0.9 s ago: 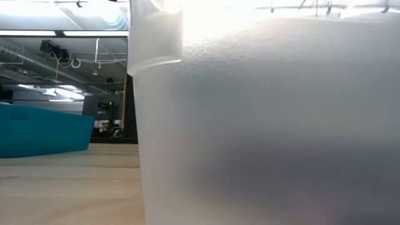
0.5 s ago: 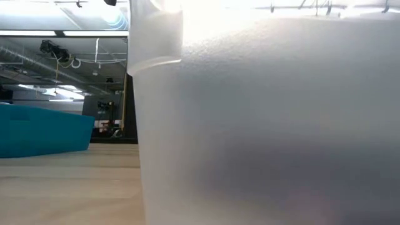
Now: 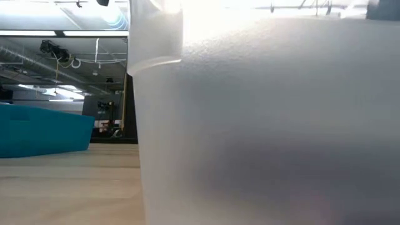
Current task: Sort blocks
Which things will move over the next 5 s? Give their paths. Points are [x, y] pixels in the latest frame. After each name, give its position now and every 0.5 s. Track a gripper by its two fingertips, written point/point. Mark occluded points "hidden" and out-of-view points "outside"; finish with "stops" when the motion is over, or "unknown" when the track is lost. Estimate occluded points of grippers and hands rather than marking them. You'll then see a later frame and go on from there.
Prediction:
left black gripper: outside [140, 2]/[138, 0] [129, 19]/[128, 17] [122, 45]/[121, 42] [118, 58]/[116, 55] [110, 56]/[109, 53] [107, 57]/[106, 54] stops

